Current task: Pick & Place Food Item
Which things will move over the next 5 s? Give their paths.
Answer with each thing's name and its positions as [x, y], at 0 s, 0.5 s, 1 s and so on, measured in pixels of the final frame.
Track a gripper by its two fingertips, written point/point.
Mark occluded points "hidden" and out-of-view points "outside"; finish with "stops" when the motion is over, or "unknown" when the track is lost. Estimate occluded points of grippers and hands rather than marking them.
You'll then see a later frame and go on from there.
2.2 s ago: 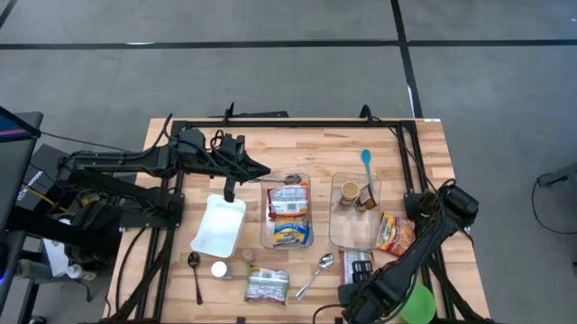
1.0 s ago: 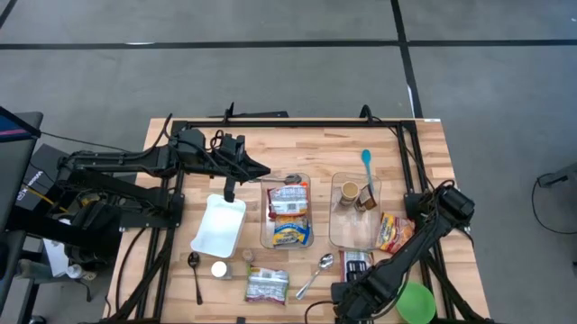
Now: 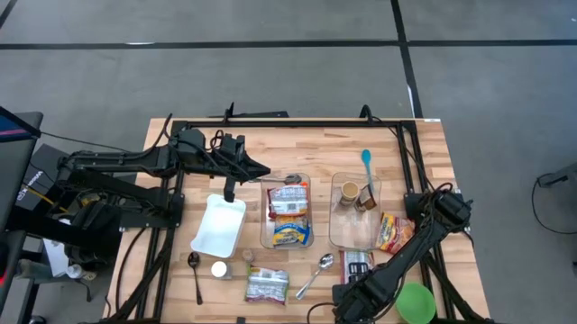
robot's right gripper: [357, 308]/[356, 293] [357, 308]/[356, 293] [357, 308]/[356, 294] [360, 308]/[359, 293] [349, 301]/[346, 285] [327, 263]/[325, 246] [317, 225]/[317, 209] [315, 212]/[315, 197] [325, 223]/[325, 208] [339, 220]/[340, 206] [358, 216]/[360, 203]

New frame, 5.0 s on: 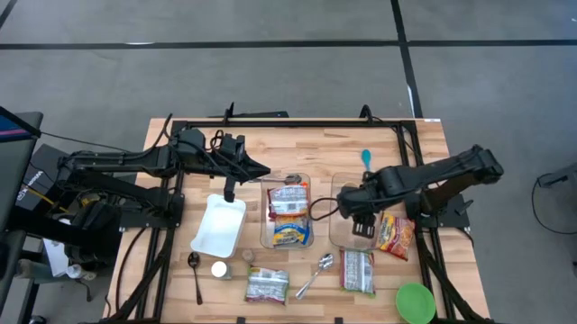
robot's right gripper: [358, 216]/[360, 203] [352, 221]/[354, 208] [351, 224]/[353, 212] [351, 225]/[353, 214] [351, 226]/[353, 213] [351, 226]/[353, 213] [351, 226]/[353, 211] [354, 223]/[357, 208] [350, 223]/[355, 209] [361, 234]/[365, 226] [380, 246]/[382, 243]

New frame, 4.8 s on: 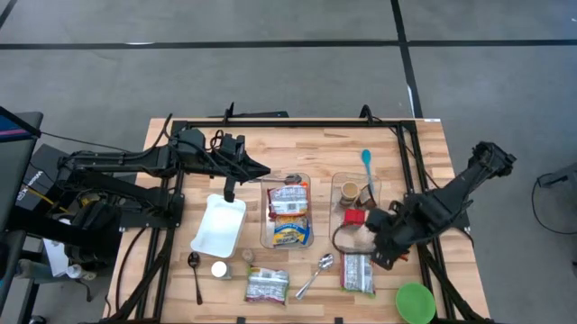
robot's right gripper: [375, 243]/[376, 238] [385, 251]/[387, 248] [387, 246]/[389, 244] [388, 245]/[390, 243] [390, 243]/[392, 241] [395, 235]/[398, 232] [398, 244]/[401, 241] [400, 256]/[403, 253] [391, 265]/[394, 263] [387, 275]/[389, 272] [396, 281]/[398, 278]

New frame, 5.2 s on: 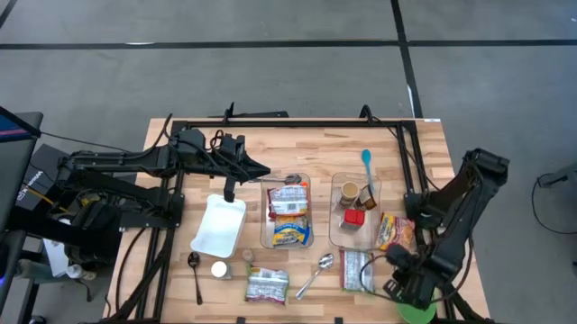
orange ramen packet: [396, 235] [396, 235] [396, 235] [396, 235] [396, 235] [396, 237] [396, 243] [396, 257] [374, 240] [351, 223] [322, 212]
robot's right gripper: [398, 280]/[400, 277] [405, 264]/[408, 262] [403, 263]/[409, 259] [399, 262]/[411, 255] [398, 263]/[407, 257] [401, 259]/[406, 257] [405, 261]/[405, 261] [410, 270]/[410, 270] [405, 266]/[405, 266] [371, 229]/[371, 229] [320, 214]/[320, 214]

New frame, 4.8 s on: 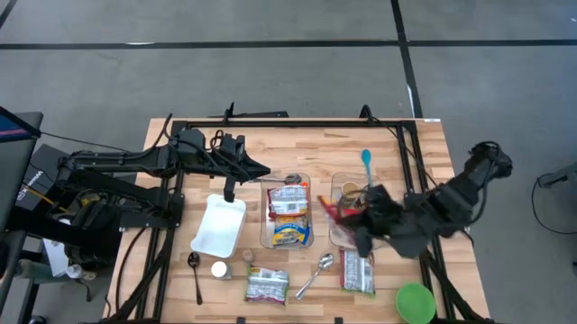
orange ramen packet: [338, 213] [312, 209] [296, 206] [286, 206] [285, 214] [285, 222] [285, 225] [286, 223] [286, 227] stops
robot's right gripper: [338, 219]/[338, 219] [302, 216]/[302, 216] [287, 214]/[287, 214] [294, 210]/[294, 210] [287, 225]/[287, 225] [277, 235]/[277, 235] [274, 231]/[274, 231] [281, 227]/[281, 227] [275, 237]/[278, 234] [279, 239]/[285, 232] [297, 238]/[297, 237]

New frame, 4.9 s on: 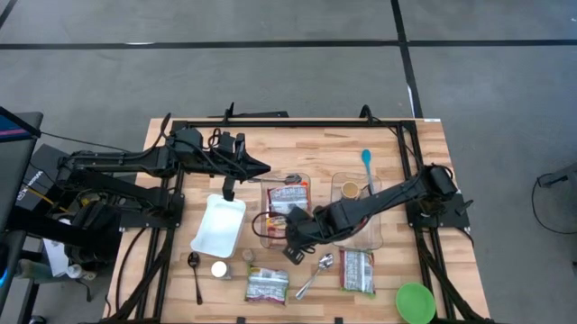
robot's right gripper: [295, 237]/[295, 237] [303, 239]/[303, 238] [308, 240]/[308, 240] [303, 239]/[303, 239] [299, 236]/[299, 236] [302, 236]/[302, 236] [319, 253]/[319, 253] [353, 276]/[353, 276] [375, 286]/[375, 286] [374, 298]/[374, 298] [374, 296]/[374, 296]

